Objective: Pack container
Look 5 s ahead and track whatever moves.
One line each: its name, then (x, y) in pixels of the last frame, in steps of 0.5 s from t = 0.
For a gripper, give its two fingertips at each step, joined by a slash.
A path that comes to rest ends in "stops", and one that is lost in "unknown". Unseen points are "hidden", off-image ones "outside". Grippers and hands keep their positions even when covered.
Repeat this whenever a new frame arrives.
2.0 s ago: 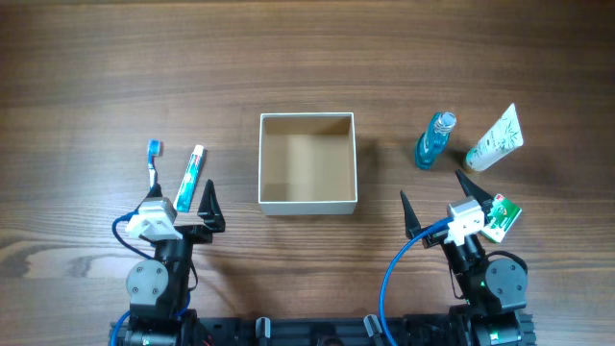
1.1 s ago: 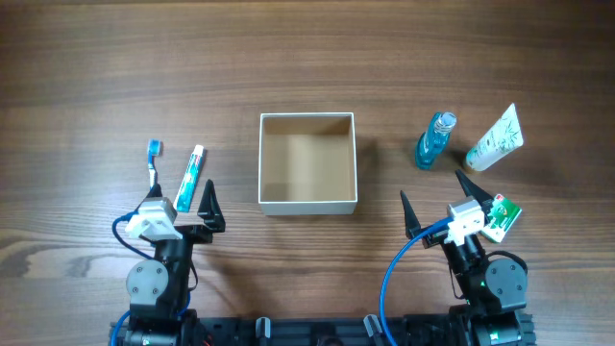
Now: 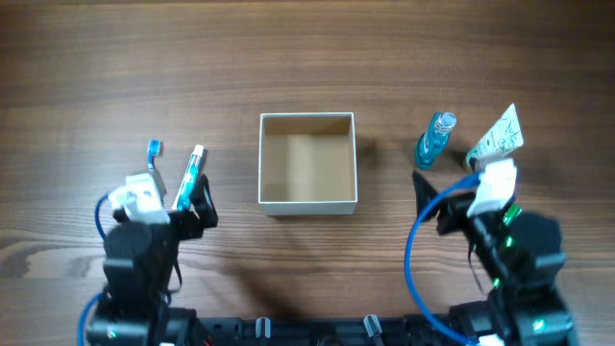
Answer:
blue mouthwash bottle: (434, 140) (434, 140) (434, 140) (434, 140) (434, 140) (436, 149) (362, 112) (304, 129) (283, 139) stops
robot's left gripper: (152, 185)/(204, 177) (153, 174)/(206, 163) (154, 174)/(207, 163) (154, 174)/(207, 163) (154, 174)/(207, 163) (154, 174)/(207, 163) (153, 174)/(206, 163) (135, 186)/(189, 171) (136, 186)/(189, 171) (135, 187)/(188, 172) (105, 180)/(157, 159)
robot's right gripper: (417, 170)/(469, 158) (410, 146)/(460, 145) (417, 128)/(461, 138) (419, 127)/(453, 136) (429, 129)/(449, 134) (432, 140)/(448, 142) (363, 94)/(383, 91) (290, 124)/(307, 121) (278, 129)/(295, 127) (263, 127)/(311, 120) (408, 75)/(464, 90)

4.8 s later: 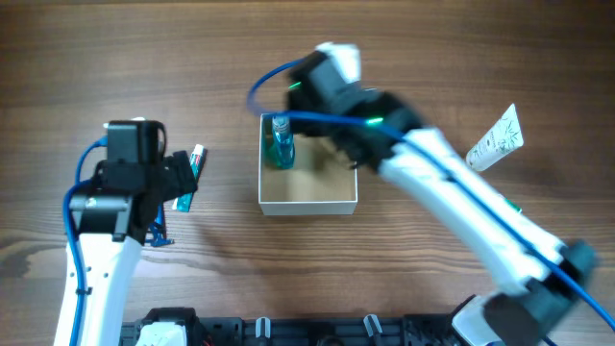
white lotion tube: (496, 141) (496, 141) (496, 141) (494, 142) (450, 108) (346, 117) (322, 123) stops
robot's left gripper: (122, 183)/(177, 168) (86, 187)/(135, 159) (91, 186)/(139, 158) (93, 185)/(141, 158) stops
robot's right gripper: (312, 100)/(366, 101) (488, 84)/(548, 103) (485, 125)/(534, 139) (500, 135)/(503, 135) (469, 111)/(473, 112) (342, 111)/(346, 110) (328, 114)/(332, 113) (312, 111)/(356, 106) (486, 86)/(534, 125) (504, 179)/(533, 220) (490, 192)/(520, 229)

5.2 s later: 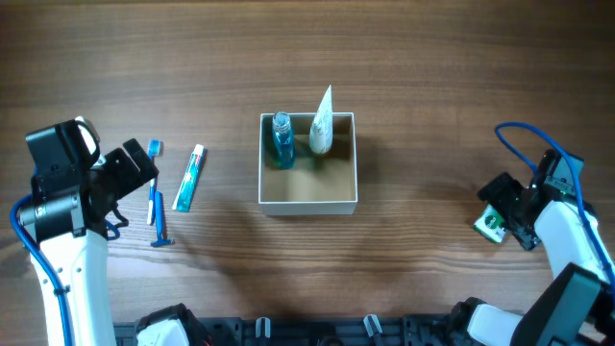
green soap box: (498, 218) (497, 220) (479, 201) (425, 131) hidden hidden (326, 176) stops
robot's left gripper: (96, 183)/(144, 156) (96, 183)/(144, 156) (96, 183)/(144, 156) (96, 184)/(144, 156) (96, 184)/(144, 156) (96, 183)/(144, 156) (98, 182)/(145, 155) (191, 155)/(236, 165) (176, 166)/(219, 171) (178, 170)/(220, 174) (182, 175)/(220, 180)
robot's right gripper: (488, 195)/(519, 229) (494, 208)/(512, 226) (484, 200)/(501, 219) (374, 144)/(397, 127) (310, 172)/(319, 145) (318, 184)/(330, 152) (372, 124)/(423, 112) (433, 128)/(480, 151) (428, 132)/(474, 153) stops

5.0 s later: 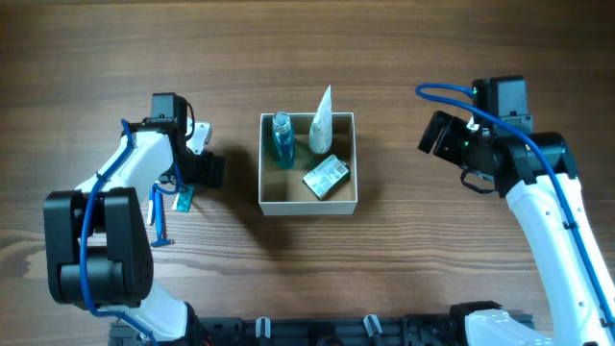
small teal toothpaste tube: (189, 179) (203, 179) (202, 177) (238, 145) hidden (303, 199) stops
robot's left gripper: (182, 175)/(220, 180) (197, 176)/(212, 178) (204, 174)/(204, 174) (218, 127)/(218, 128) (313, 172)/(313, 173) (287, 135)/(312, 182) (115, 153)/(171, 149) (121, 162)/(168, 153) (133, 175)/(176, 165) (141, 175)/(169, 168) (152, 172)/(158, 171)
robot's right gripper: (428, 134)/(474, 155) (428, 136)/(475, 157) (437, 134)/(483, 159) (472, 131)/(515, 161) (471, 131)/(514, 161) (471, 131)/(514, 161) (469, 135)/(514, 163) (468, 136)/(515, 161) (467, 141)/(513, 165) stops

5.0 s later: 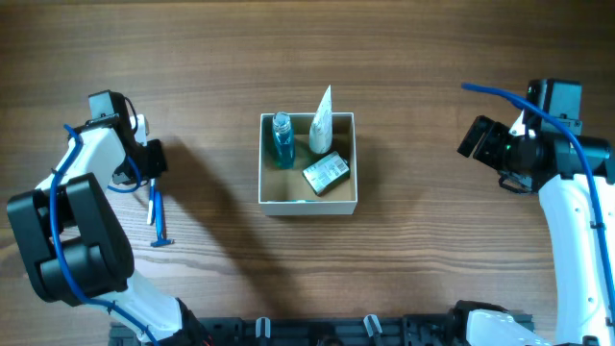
blue and white toothbrush: (153, 182) (157, 169) (172, 118) hidden hidden (307, 192) stops
blue razor: (160, 219) (162, 219) (162, 219) (162, 219) (162, 219) (162, 219) (162, 219) (162, 219) (165, 219) (180, 207) (220, 157)
robot's left gripper: (152, 172)/(158, 171) (154, 172)/(155, 172) (219, 128)/(220, 128) (319, 168)/(319, 169) (311, 158)/(318, 205) (152, 153)/(210, 159) (136, 208)/(179, 188) (150, 214)/(184, 198) (164, 208)/(167, 207) (171, 205)/(172, 205) (255, 150)/(255, 151)

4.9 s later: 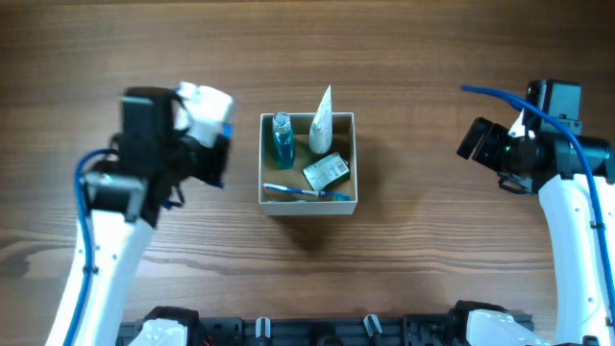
blue razor: (220, 157) hidden hidden (300, 186) stops
robot's left gripper: (226, 140)/(227, 140) (323, 171)/(323, 172) (317, 148)/(326, 196) (182, 108)/(235, 127) (149, 112)/(204, 117) (138, 169)/(200, 175) (150, 195)/(208, 200) stops
robot's right gripper: (466, 143)/(512, 168) (466, 140)/(513, 164) (466, 140)/(513, 164) (444, 123)/(494, 136) (423, 88)/(475, 93) (444, 150)/(499, 155) (438, 186)/(490, 189) (444, 192)/(497, 195) (440, 180)/(495, 176) (424, 180)/(476, 173) (424, 180)/(476, 173)

